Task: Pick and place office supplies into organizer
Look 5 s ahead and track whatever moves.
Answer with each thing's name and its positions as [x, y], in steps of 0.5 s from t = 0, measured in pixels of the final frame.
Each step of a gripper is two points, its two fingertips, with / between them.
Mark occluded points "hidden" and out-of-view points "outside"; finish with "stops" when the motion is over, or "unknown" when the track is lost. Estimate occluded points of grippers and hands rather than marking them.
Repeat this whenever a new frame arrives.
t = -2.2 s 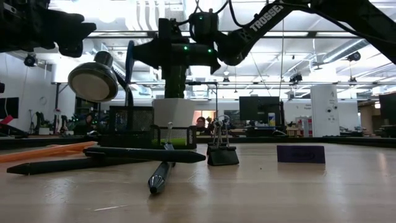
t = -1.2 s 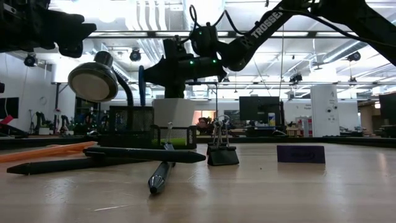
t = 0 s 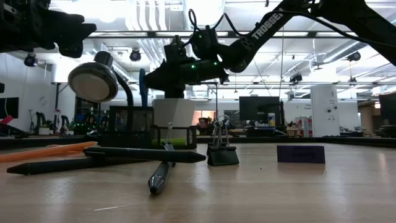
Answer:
blue pen: [144, 97] [116, 107] stops
robot's left gripper: [96, 35]/[86, 29] [96, 35]/[86, 29] [96, 35]/[86, 29] [96, 36]/[86, 31] [96, 37]/[86, 31] [95, 40]/[86, 34] [95, 39]/[86, 34] [95, 40]/[86, 34] [95, 39]/[86, 34] [95, 42]/[86, 37] [97, 36]/[88, 30]
robot's right gripper: [142, 80]/[144, 84] [142, 80]/[143, 84] [142, 72]/[143, 76] [156, 42]/[155, 45] [169, 23]/[167, 26] [203, 49]/[201, 51] [255, 66]/[253, 70] [297, 82]/[292, 87] [294, 108]/[290, 114] [284, 114]/[280, 119] [301, 131]/[293, 133]

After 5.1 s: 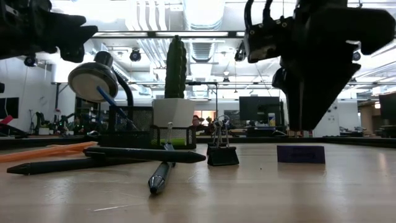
purple eraser: [301, 154] [301, 154] [301, 154] [301, 154] [301, 154] [301, 154] [294, 146] [254, 109] [209, 83] [165, 50] [140, 27]
robot's right gripper: [304, 134]/[296, 134] [306, 145]/[299, 143] [308, 159]/[301, 156] [312, 164]/[304, 160] [313, 168]/[307, 165] [312, 167]/[309, 166] [306, 159]/[306, 159] [257, 114]/[257, 114] [217, 95]/[217, 95] [163, 63]/[163, 63] [139, 28]/[139, 28]

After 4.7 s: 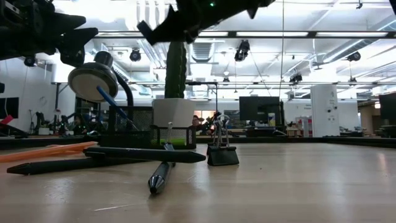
purple eraser: [147, 33] [136, 24] [132, 19] [132, 20] [132, 20] [132, 19] [133, 19] [133, 20] [134, 21] stops
robot's left gripper: [97, 38]/[88, 30] [97, 39]/[88, 31] [99, 40]/[91, 39] [106, 28]/[98, 28] [114, 30]/[106, 31] [123, 20]/[118, 20] [128, 12]/[124, 12] [141, 10]/[137, 9] [142, 17]/[140, 16] [142, 21]/[140, 21] [141, 21]/[141, 21]
robot's right gripper: [145, 39]/[145, 39] [134, 31]/[134, 31] [129, 27]/[129, 27] stops

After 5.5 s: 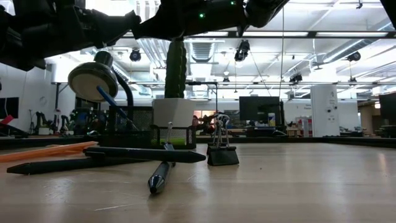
purple eraser: [134, 25] [135, 36] [136, 48] [137, 61] [139, 75] [135, 82] [132, 97] [129, 110] [128, 116] [129, 117] [128, 120]
robot's left gripper: [141, 23]/[141, 23] [141, 25]/[141, 25] [142, 45]/[142, 45] [144, 58]/[144, 58] [145, 73]/[145, 73] [142, 76]/[142, 76] [139, 94]/[139, 94] [136, 109]/[136, 109] [133, 116]/[133, 117] stops
robot's right gripper: [132, 33]/[134, 34] [159, 60]/[160, 61] [183, 90]/[184, 90] [206, 69]/[207, 69] [206, 70]/[207, 70] [208, 74]/[209, 74] [210, 77]/[211, 77] stops

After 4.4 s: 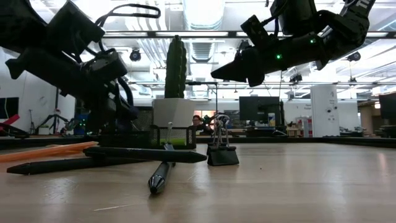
purple eraser: [129, 116] [128, 120] [128, 118] [128, 118] [131, 133] stops
robot's left gripper: [134, 115]/[134, 115] [133, 120]/[133, 120] [133, 116]/[133, 116] [132, 113]/[133, 117] [131, 111]/[133, 116] [137, 105]/[139, 109] [158, 92]/[159, 95] [163, 94]/[162, 93] [159, 87]/[157, 82] [185, 36]/[184, 26] [134, 89]/[140, 83]

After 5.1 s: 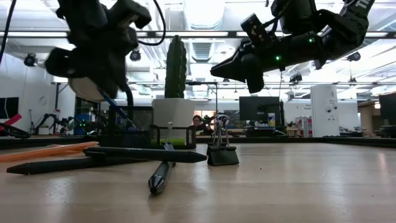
orange pen: [45, 152] [45, 152] [45, 152] [45, 152] [45, 152] [46, 152] [46, 152] [46, 152] [51, 143] [56, 134] [96, 111]
robot's left gripper: [117, 93]/[123, 89] [61, 130]/[69, 130] [54, 141]/[61, 142] [55, 145]/[62, 146] [56, 147]/[63, 148] [64, 148]/[71, 149] [60, 153]/[67, 155] [61, 154]/[67, 155] [63, 155]/[64, 155] [71, 140]/[72, 140] [117, 106]/[118, 106]

